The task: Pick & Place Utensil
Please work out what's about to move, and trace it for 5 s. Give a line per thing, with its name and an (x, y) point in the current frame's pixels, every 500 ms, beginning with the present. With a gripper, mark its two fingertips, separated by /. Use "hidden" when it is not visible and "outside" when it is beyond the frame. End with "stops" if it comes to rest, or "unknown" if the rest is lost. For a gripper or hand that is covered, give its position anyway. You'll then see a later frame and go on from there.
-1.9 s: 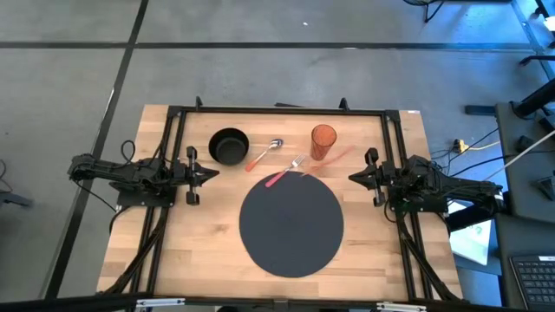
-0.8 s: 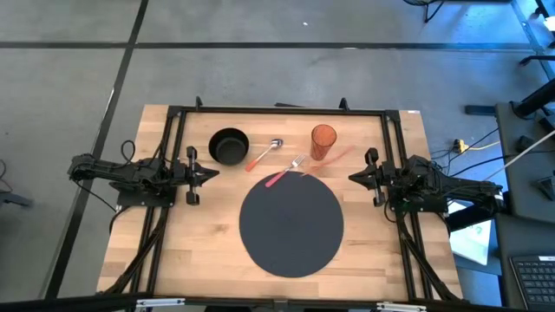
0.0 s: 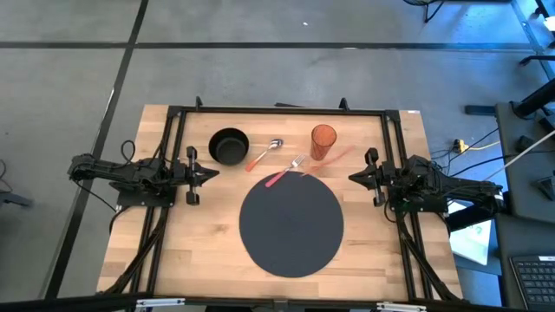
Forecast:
robot's left gripper: (219, 172)/(219, 173) (219, 172)/(219, 173) (219, 172)/(219, 173) (219, 172)/(219, 173) (219, 172)/(219, 173) (216, 165)/(216, 165) (222, 147)/(222, 147) (233, 150)/(233, 151) (227, 148)/(230, 159) (228, 156)/(231, 167) (230, 160)/(231, 171)

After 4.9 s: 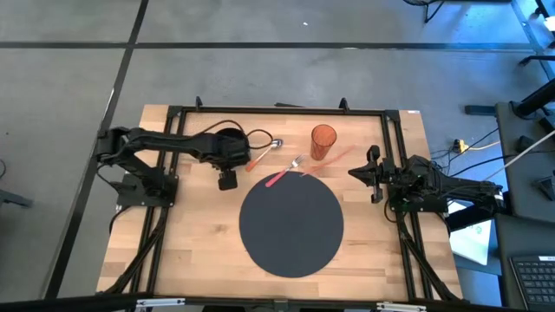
black bowl: (229, 146) (229, 146) (229, 146) (229, 146) (227, 143) (229, 149) (256, 174) (282, 203) (294, 219) (296, 227) (296, 227)
robot's left gripper: (230, 161)/(232, 173) (231, 156)/(233, 168) (230, 156)/(233, 167) (229, 156)/(231, 167) (228, 163)/(228, 163) (230, 169)/(230, 169) (255, 197)/(255, 198) (284, 234)/(284, 234) (280, 240)/(280, 240) (281, 243)/(281, 243) (282, 245)/(281, 246)

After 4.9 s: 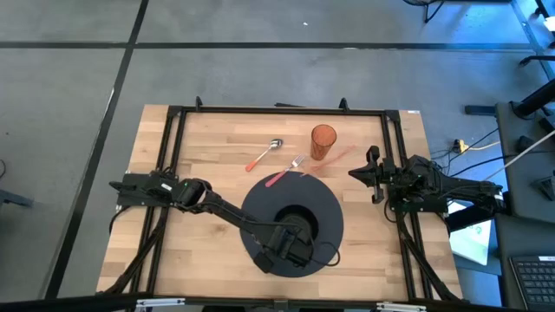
robot's left gripper: (282, 244)/(281, 245) (283, 246)/(280, 250) (266, 233)/(263, 238) (253, 185)/(253, 185) (236, 154)/(236, 154) (225, 164)/(225, 164) (216, 162)/(216, 162) (218, 170)/(218, 170) (219, 164)/(219, 164) (204, 148)/(204, 148) (216, 150)/(216, 150)

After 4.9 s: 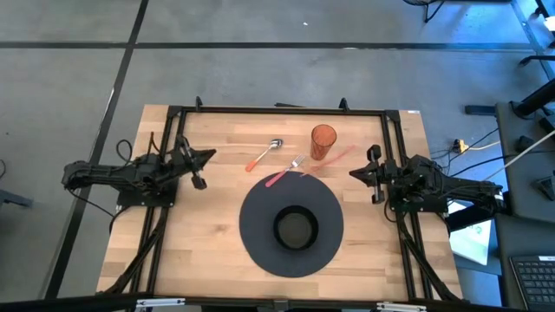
robot's right gripper: (350, 173)/(350, 173) (350, 165)/(350, 165) (349, 166)/(349, 165) (349, 166)/(349, 165) (349, 166)/(349, 165) (349, 167)/(349, 166) (349, 167)/(349, 166) (350, 146)/(350, 145) (326, 141)/(327, 134) (323, 151)/(322, 135) (325, 148)/(326, 133)

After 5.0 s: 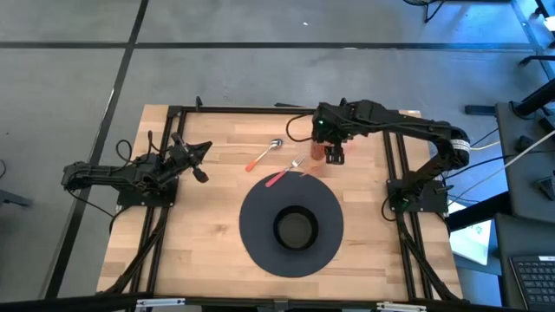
translucent orange cup: (323, 142) (323, 142) (323, 142) (324, 140) (325, 138) (328, 152) (331, 168) (335, 182) (333, 188) stops
robot's right gripper: (325, 148)/(326, 133) (321, 150)/(322, 136) (321, 152)/(322, 138) (323, 148)/(323, 145) (325, 144)/(325, 144) (327, 162)/(327, 161) (342, 177)/(342, 176) (344, 192)/(344, 192) (337, 197)/(336, 196) (335, 199)/(335, 198) (333, 199)/(333, 198)

